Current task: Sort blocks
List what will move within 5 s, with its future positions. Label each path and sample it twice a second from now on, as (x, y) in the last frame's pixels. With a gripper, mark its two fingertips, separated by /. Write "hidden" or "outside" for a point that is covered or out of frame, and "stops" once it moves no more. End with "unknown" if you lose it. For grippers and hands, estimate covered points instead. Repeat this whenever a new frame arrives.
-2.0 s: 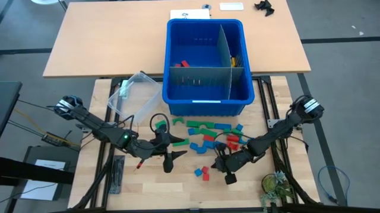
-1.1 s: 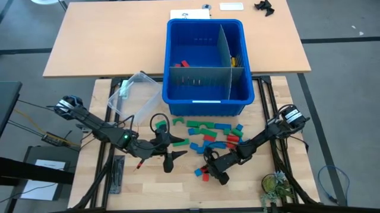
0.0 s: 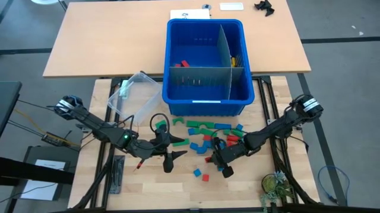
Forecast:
red cube: (208, 160) (205, 150) (201, 100) (217, 51) (216, 46) hidden hidden hidden hidden hidden hidden
robot's right gripper: (208, 162)/(208, 162) (207, 149)/(207, 149) (199, 97)/(199, 97) (221, 47)/(221, 47) (214, 43)/(215, 43) (209, 44)/(214, 39) (199, 90)/(200, 83) (217, 143)/(216, 134) (231, 153)/(232, 144) (231, 149)/(232, 141) (226, 147)/(228, 139)

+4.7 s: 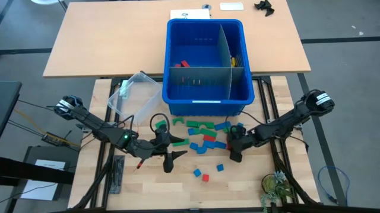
red block: (232, 146) (231, 145) (231, 144) hidden hidden hidden hidden (227, 141) (227, 141) (226, 140) (220, 139)
robot's right gripper: (227, 149)/(229, 141) (227, 145)/(228, 139) (227, 143)/(228, 139) (225, 143)/(226, 138) (224, 142)/(225, 138) (224, 142)/(225, 137) (223, 141)/(224, 137) (223, 140)/(224, 135) (223, 140)/(224, 135) (222, 140)/(224, 136) (216, 142)/(216, 137)

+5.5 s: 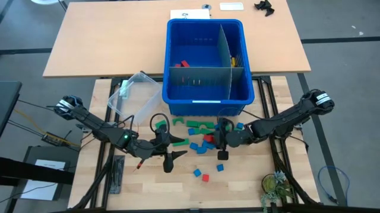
red block: (210, 138) (205, 104) (208, 64) hidden hidden (213, 67) stops
robot's right gripper: (206, 141)/(207, 136) (195, 116)/(197, 110) (202, 65)/(206, 60) (207, 50)/(214, 44) (213, 84)/(217, 72) (221, 134)/(221, 120) (220, 149)/(219, 136) (222, 144)/(222, 132) (225, 141)/(226, 129) (229, 137)/(232, 127) (229, 138)/(232, 128)

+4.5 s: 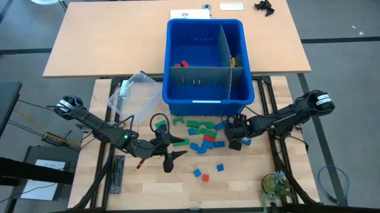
red cylinder block: hidden hidden hidden hidden hidden hidden (216, 106) (217, 73) (216, 46) hidden (216, 65)
green cylinder block: hidden hidden (253, 118) (259, 112) (258, 112) (258, 112) hidden (258, 112) stops
robot's right gripper: (229, 137)/(232, 127) (229, 138)/(232, 128) (229, 137)/(232, 127) (229, 137)/(232, 127) (230, 136)/(233, 130) (231, 140)/(233, 135) (218, 133)/(219, 128) (212, 66)/(215, 61) (211, 48)/(215, 45) (205, 55)/(214, 46) (212, 113)/(213, 100)

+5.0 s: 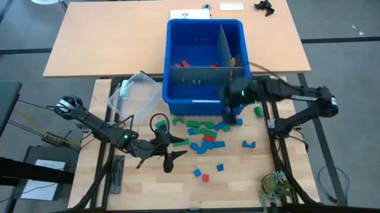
red rectangular block: (209, 138) (209, 138) (208, 139) hidden hidden hidden hidden hidden (197, 104) (201, 72) (209, 40)
blue rectangular block: (208, 144) (208, 145) (205, 147) (199, 155) stops
small blue block: (201, 150) (201, 150) (198, 151) (191, 154) stops
robot's right gripper: (212, 113)/(213, 100) (213, 152)/(211, 139) (211, 153)/(211, 142) (210, 151)/(210, 139) (207, 149)/(208, 138) (206, 153)/(207, 142) (208, 154)/(208, 144) (208, 153)/(208, 148) (198, 133)/(198, 127) (200, 67)/(203, 64) (207, 39)/(211, 37)

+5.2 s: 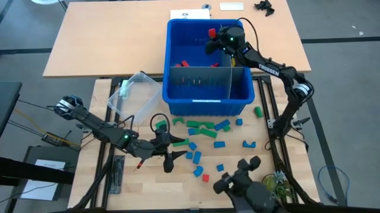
red rectangular block: (213, 34) (212, 53) stops
red cube: (205, 177) (205, 177) (205, 177) (205, 177) hidden hidden hidden (214, 66) (215, 56) (217, 58) (217, 65)
robot's right gripper: (209, 36)/(215, 34) (205, 60)/(211, 51) (211, 136)/(208, 125) (214, 175)/(212, 164) (206, 183)/(205, 171) (206, 179)/(205, 174) (210, 160)/(210, 154) (208, 90)/(211, 86) (213, 52)/(217, 50) (212, 56)/(222, 48) (217, 117)/(219, 104)

